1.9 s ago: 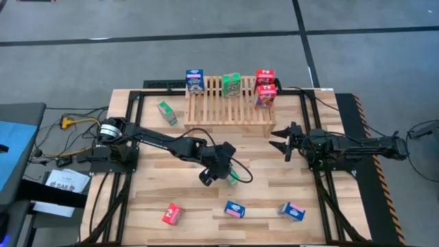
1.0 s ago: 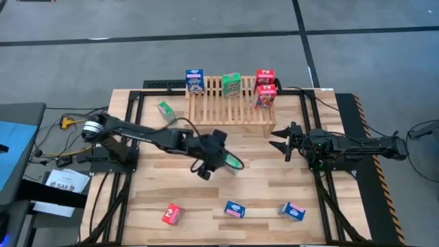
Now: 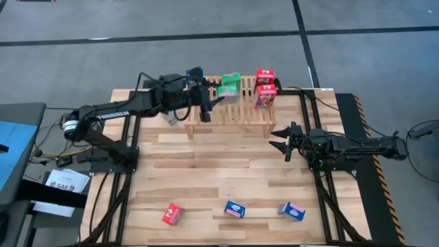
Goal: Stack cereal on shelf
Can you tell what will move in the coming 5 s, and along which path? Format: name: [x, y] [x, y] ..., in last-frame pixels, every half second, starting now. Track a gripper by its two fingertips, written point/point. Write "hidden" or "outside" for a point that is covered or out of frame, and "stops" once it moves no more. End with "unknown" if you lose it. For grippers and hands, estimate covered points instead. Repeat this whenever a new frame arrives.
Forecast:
green cereal box: [228, 95] [233, 98] [232, 102] [234, 99] [236, 95] [237, 95] [238, 96] [236, 96] stops
robot's left gripper: [221, 85]/[224, 96] [228, 87]/[231, 97] [229, 90]/[232, 100] [230, 86]/[233, 96] [234, 83]/[236, 92] [233, 83]/[236, 92] [235, 85]/[238, 93] [234, 86]/[237, 95] [230, 85]/[234, 97] [227, 83]/[231, 96] [222, 106]/[223, 120]

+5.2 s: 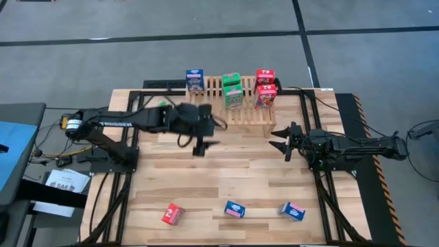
blue cereal box: [235, 209] [235, 209] [235, 209] [235, 209] [236, 211] [237, 211] [237, 211] [237, 211] [237, 210] [235, 207] [226, 186]
robot's left gripper: [222, 126]/[220, 141] [225, 157]/[221, 174] [232, 179]/[227, 196] [232, 191]/[228, 207] [233, 194]/[228, 210] [232, 198]/[228, 215] [234, 199]/[229, 215] [235, 200]/[230, 215] [234, 202]/[231, 212] [234, 200]/[231, 209] [223, 178]/[221, 188]

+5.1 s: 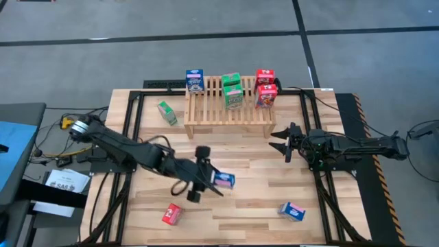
blue cereal box: [224, 180] [208, 134] [199, 106] [195, 95] stops
robot's left gripper: [220, 171]/[218, 181] [202, 125]/[202, 135] [190, 92]/[191, 102] [188, 85]/[188, 94] [187, 84]/[188, 93] [187, 83]/[188, 93] [184, 79]/[186, 90] [176, 88]/[178, 99] [182, 89]/[184, 100] [185, 89]/[187, 100] [170, 107]/[174, 116]

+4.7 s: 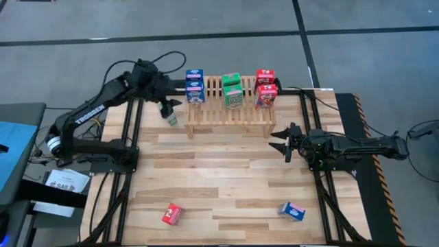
red cereal box: [173, 214] [173, 214] [173, 214] [173, 214] [173, 214] [173, 214] [173, 214] [173, 213] [183, 201] [205, 172] [217, 149]
robot's left gripper: [179, 92]/[182, 102] [167, 118]/[172, 127] [171, 146]/[177, 155] [171, 174]/[179, 183] [173, 197]/[181, 205] [173, 202]/[181, 210] [171, 204]/[181, 214] [173, 205]/[180, 213] [180, 199]/[184, 206] [206, 164]/[208, 171] [216, 141]/[216, 149]

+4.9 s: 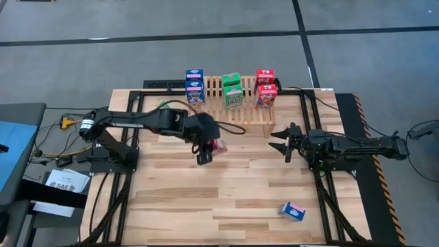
red cereal box: [217, 148] [216, 156] [216, 162] stops
robot's left gripper: [216, 141]/[217, 148] [219, 152]/[218, 159] [220, 157]/[219, 164] [221, 156]/[219, 165] [220, 151]/[219, 161] [208, 145]/[206, 156] [183, 147]/[181, 158] [168, 148]/[167, 159] [169, 151]/[167, 161] [172, 148]/[171, 158] [172, 148]/[171, 158]

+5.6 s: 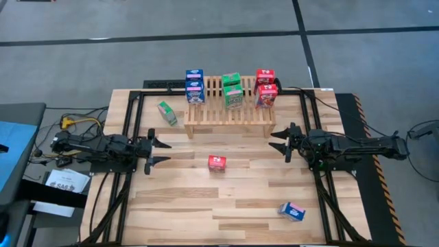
red cereal box: [217, 164] [217, 164] [217, 164] [217, 164] [217, 164] [217, 164] [217, 164] [217, 164] [218, 163] [225, 160] [242, 148]
robot's right gripper: [268, 144]/[270, 135] [269, 142]/[271, 132] [262, 141]/[263, 129] [236, 144]/[238, 130] [218, 155]/[221, 139] [215, 165]/[218, 148] [218, 168]/[221, 151] [217, 170]/[220, 154] [219, 167]/[221, 158] [224, 167]/[225, 159] [243, 153]/[244, 144]

